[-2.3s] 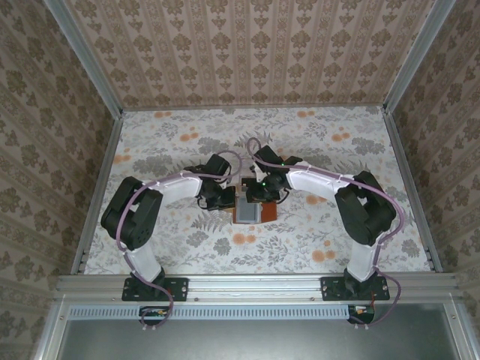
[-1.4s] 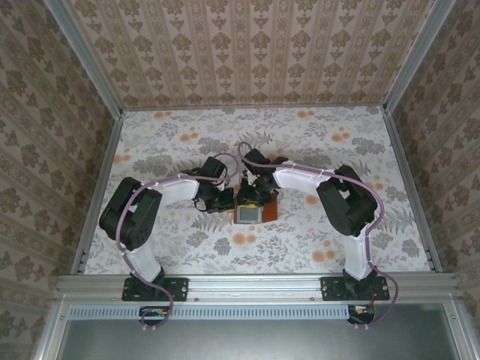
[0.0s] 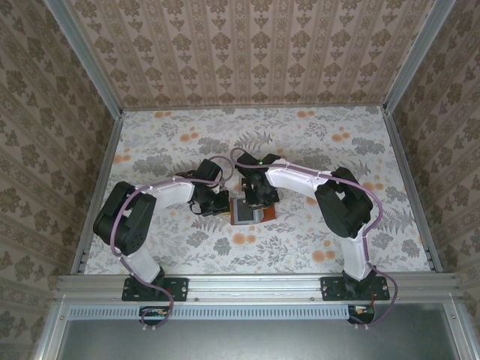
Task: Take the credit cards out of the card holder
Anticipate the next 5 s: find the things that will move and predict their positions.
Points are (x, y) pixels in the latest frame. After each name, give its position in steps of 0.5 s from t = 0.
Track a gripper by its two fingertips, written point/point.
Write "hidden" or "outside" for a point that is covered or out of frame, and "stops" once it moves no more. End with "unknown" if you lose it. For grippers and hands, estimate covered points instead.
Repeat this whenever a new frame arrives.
robot's left gripper: (227, 211)/(228, 211) (227, 211)/(227, 211) (227, 211)/(227, 211) (226, 209)/(227, 208) (234, 199)/(234, 199) (241, 199)/(242, 199) (241, 208)/(242, 208) (240, 209)/(241, 209) (240, 209)/(241, 209) (238, 209)/(239, 209) (244, 203)/(244, 203)
robot's right gripper: (257, 208)/(260, 208) (260, 212)/(267, 211) (262, 211)/(274, 208) (269, 207)/(282, 205) (274, 211)/(284, 210) (272, 208)/(282, 207) (257, 199)/(264, 200) (252, 203)/(258, 204) stops

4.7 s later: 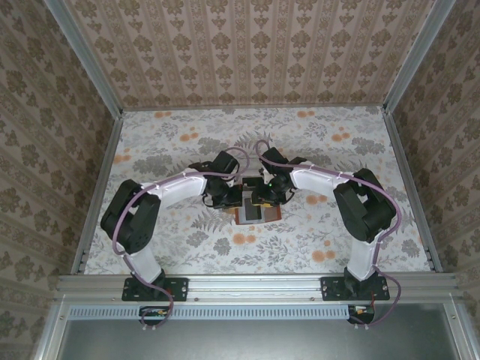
black credit card: (253, 209) (253, 209) (254, 209) (254, 209) (253, 209) (253, 209) (253, 209) (257, 209) (262, 209) stops
robot's right gripper: (255, 203)/(262, 204) (254, 202)/(261, 204) (250, 203)/(257, 205) (254, 202)/(260, 204) (258, 204)/(264, 206) (255, 206)/(260, 208) (256, 207)/(258, 208) (264, 206)/(265, 206) stops

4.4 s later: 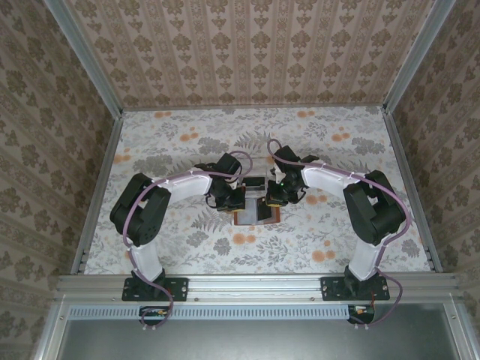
black credit card: (264, 209) (265, 207) (265, 206) (268, 191) (266, 177) (256, 177) (252, 180) (253, 181) stops
robot's left gripper: (242, 209)/(242, 209) (242, 209)/(242, 209) (240, 209)/(240, 209) (239, 209)/(241, 208) (233, 200)/(236, 199) (211, 206)/(216, 204) (207, 207)/(212, 206) (206, 209)/(211, 207) (207, 209)/(212, 207) (222, 203)/(226, 201) (233, 204)/(235, 204)
robot's right gripper: (269, 204)/(271, 204) (265, 205)/(268, 206) (267, 202)/(267, 203) (271, 186)/(272, 186) (267, 173)/(267, 173) (256, 172)/(256, 172) (254, 176)/(254, 176) (253, 183)/(253, 180) (255, 176)/(255, 173) (256, 174)/(258, 170) (257, 182)/(259, 181)

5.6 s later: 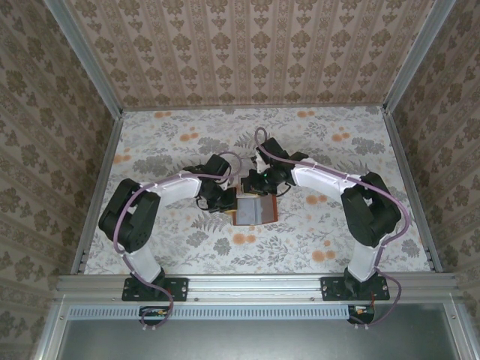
robot's right gripper: (245, 192)/(247, 192) (238, 204)/(243, 205) (240, 207)/(247, 208) (248, 207)/(259, 207) (260, 207)/(268, 206) (266, 206)/(270, 206) (273, 206)/(281, 205) (272, 203)/(279, 202) (252, 201)/(256, 202) (246, 202)/(252, 204) (247, 206)/(253, 208)

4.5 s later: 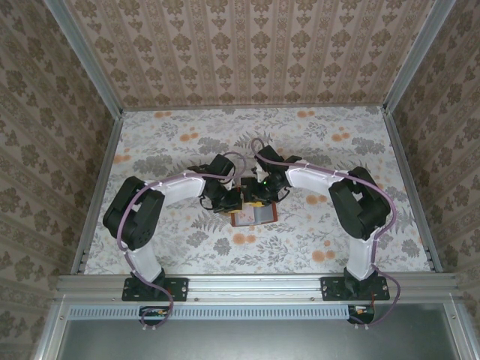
robot's right gripper: (246, 203)/(252, 204) (247, 206)/(254, 208) (248, 205)/(255, 207) (251, 205)/(258, 206) (250, 205)/(257, 207) (251, 206)/(257, 208) (250, 208)/(257, 209) (250, 207)/(254, 209) (252, 207)/(253, 207) (259, 206)/(260, 206) (259, 206)/(260, 206)

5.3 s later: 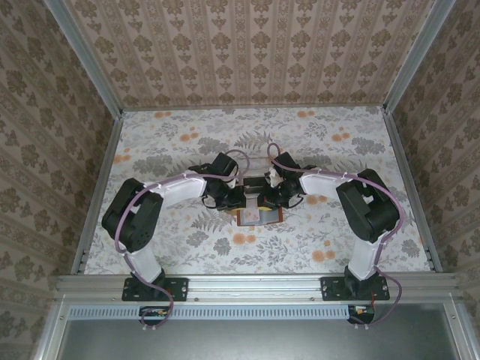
robot's right gripper: (258, 207)/(259, 207) (258, 207)/(259, 208) (259, 208)/(259, 208) (261, 209)/(262, 209) (261, 207)/(264, 208) (258, 207)/(262, 209) (257, 207)/(260, 208) (262, 207)/(262, 207) (271, 207)/(272, 207) (263, 208)/(268, 210) (260, 206)/(263, 208)

